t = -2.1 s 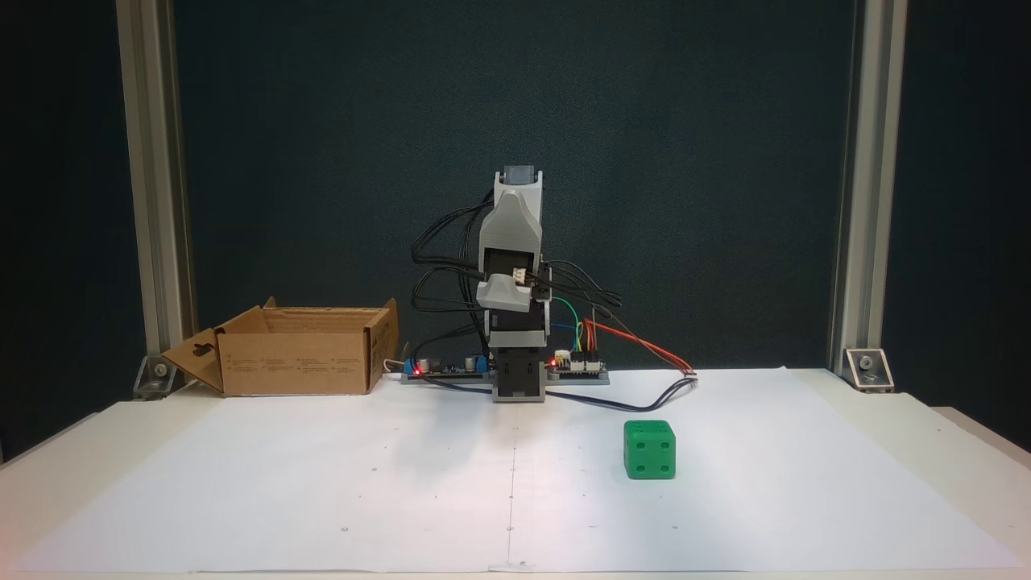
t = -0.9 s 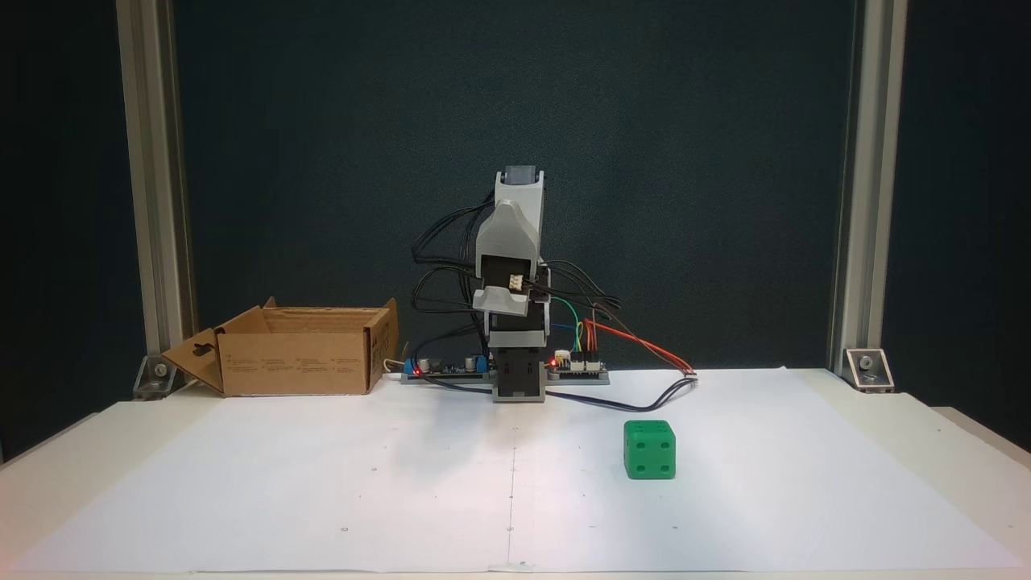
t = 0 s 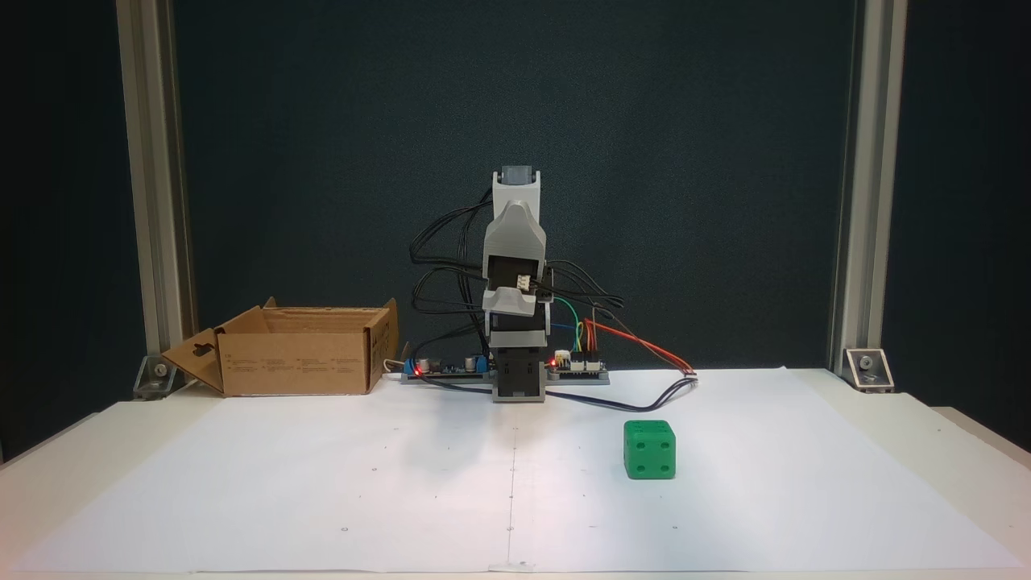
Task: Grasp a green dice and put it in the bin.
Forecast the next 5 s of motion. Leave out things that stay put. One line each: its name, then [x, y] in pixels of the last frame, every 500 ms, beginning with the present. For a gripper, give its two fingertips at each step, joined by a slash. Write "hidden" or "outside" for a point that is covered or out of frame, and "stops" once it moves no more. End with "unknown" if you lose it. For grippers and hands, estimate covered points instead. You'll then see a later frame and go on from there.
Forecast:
grey robot gripper: [515, 201]/[509, 292] [515, 201]/[509, 292] [514, 250]/[512, 335] [521, 241]/[521, 322] [547, 287]/[553, 327] [578, 310]/[579, 304] [643, 311]/[638, 308] [657, 355]/[650, 347] [652, 403]/[647, 392] [650, 435]/[644, 423] [648, 449]/[643, 434]

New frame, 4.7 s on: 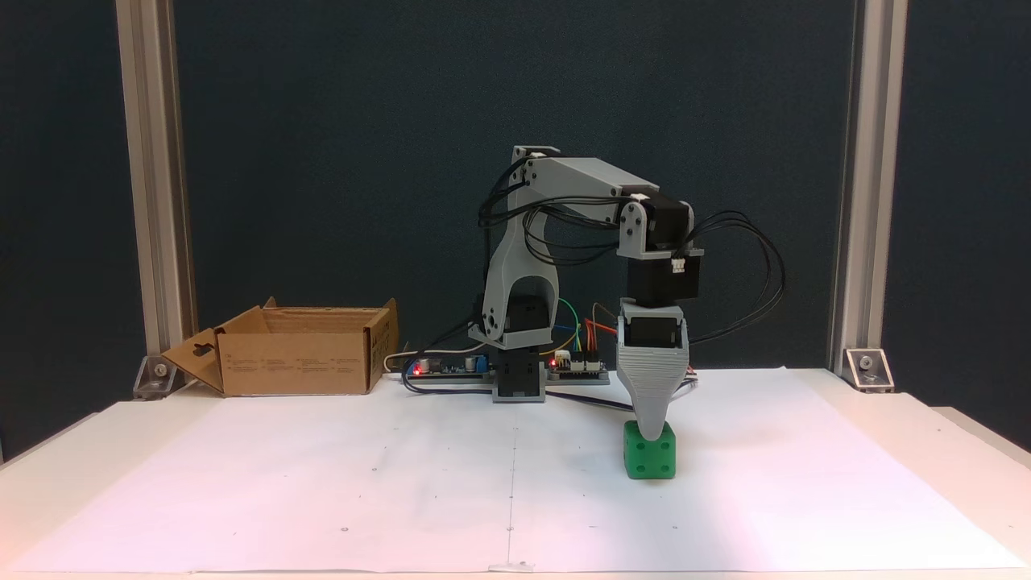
green dice: [649, 449] [649, 449] [649, 449] [646, 440] [604, 390] [465, 332] [327, 274] hidden hidden hidden hidden
grey robot gripper: [651, 438]/[644, 425] [646, 456]/[643, 440] [647, 471]/[643, 451] [645, 474]/[640, 450] [602, 423]/[603, 405] [448, 352]/[474, 352] [293, 282]/[345, 298] [288, 305]/[347, 315] [283, 327]/[349, 332] [308, 264]/[369, 301] [369, 226]/[413, 294]

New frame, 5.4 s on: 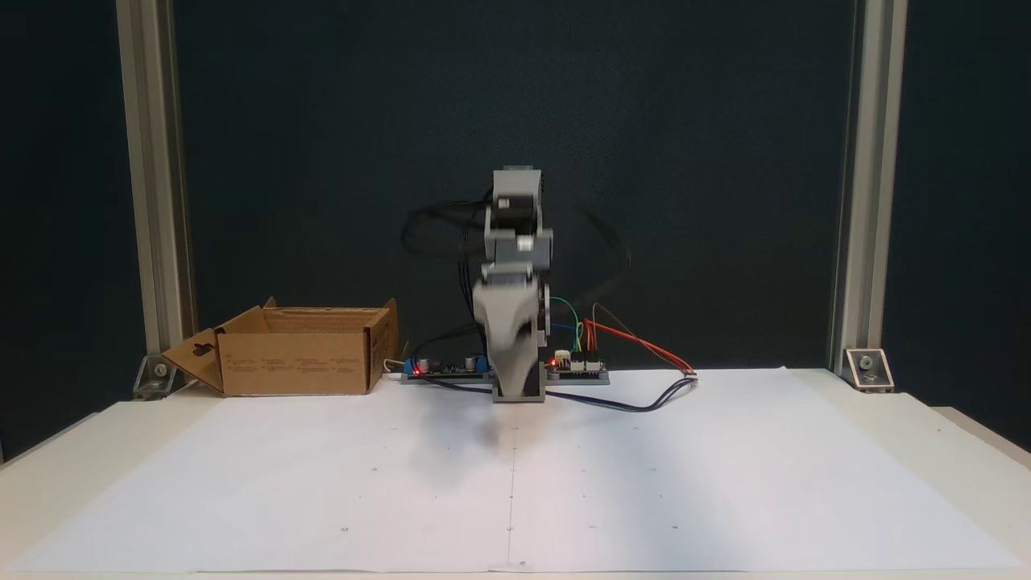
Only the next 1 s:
grey robot gripper: [504, 345]/[512, 400] [499, 326]/[507, 404] [502, 255]/[504, 346]

